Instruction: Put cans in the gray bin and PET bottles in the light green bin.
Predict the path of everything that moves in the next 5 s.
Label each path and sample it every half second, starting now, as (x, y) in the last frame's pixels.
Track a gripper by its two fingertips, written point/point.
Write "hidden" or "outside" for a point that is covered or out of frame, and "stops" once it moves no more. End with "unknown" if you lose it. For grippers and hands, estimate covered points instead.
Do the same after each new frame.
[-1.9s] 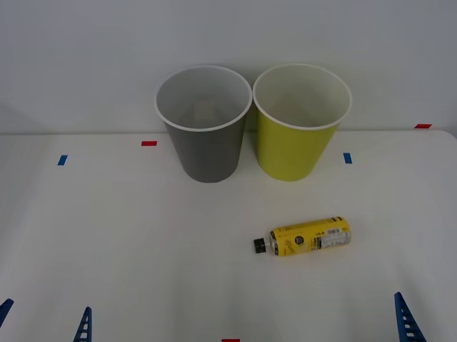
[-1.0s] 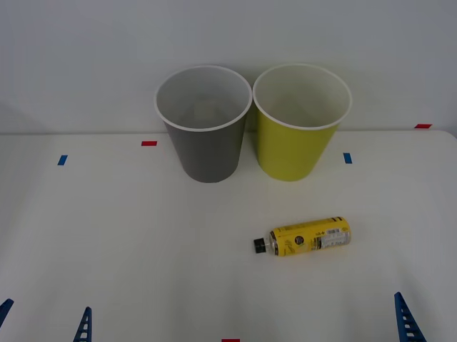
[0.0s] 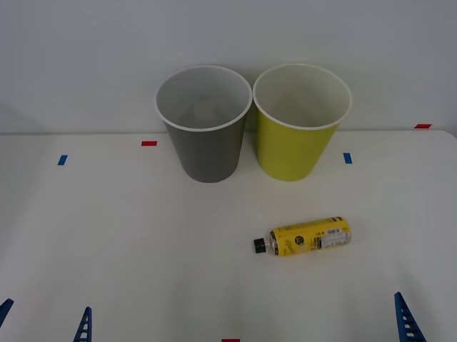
robot's right gripper: (401, 296)/outside (401, 296)/outside (399, 297)/outside (395, 287)/outside (376, 254)/(428, 261) (369, 237)/(411, 254) (368, 212)/(395, 243) (372, 211)/(388, 255) (356, 200)/(359, 249) (347, 208)/(346, 257) (332, 208)/(332, 255)

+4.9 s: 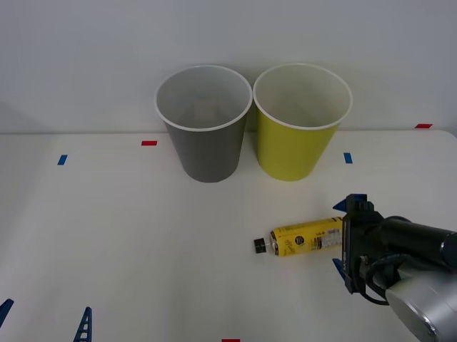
yellow-labeled PET bottle with black cap: (306, 237) (306, 237) (306, 237) (306, 238) (307, 239) (309, 239) (318, 223) (340, 199) (372, 172) (385, 144) (390, 96)
robot's right gripper: (334, 208)/(334, 256) (323, 207)/(324, 253) (315, 206)/(317, 251) (314, 210)/(318, 254) (318, 229)/(320, 241) (318, 232)/(319, 237) (328, 210)/(330, 215) (348, 181)/(352, 185) (377, 152)/(379, 153) (386, 122)/(389, 123) (379, 70)/(382, 70)

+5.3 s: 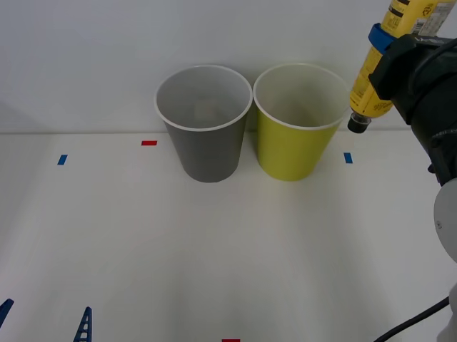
yellow-labeled PET bottle with black cap: (393, 57) (362, 20) (330, 13) (317, 20) (309, 40) (289, 122) (288, 136) stops
robot's right gripper: (392, 23)/(395, 23) outside outside outside outside outside outside (345, 22)/(409, 24) (377, 85)/(442, 88) (388, 125)/(450, 129) (391, 181)/(455, 176)

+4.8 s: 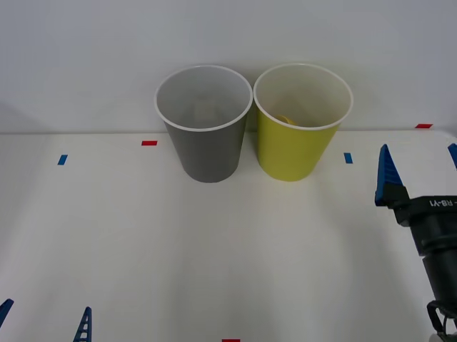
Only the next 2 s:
robot's right gripper: (387, 153)/(449, 151) (399, 207)/outside (404, 255)/outside (409, 281)/outside (407, 283)/outside

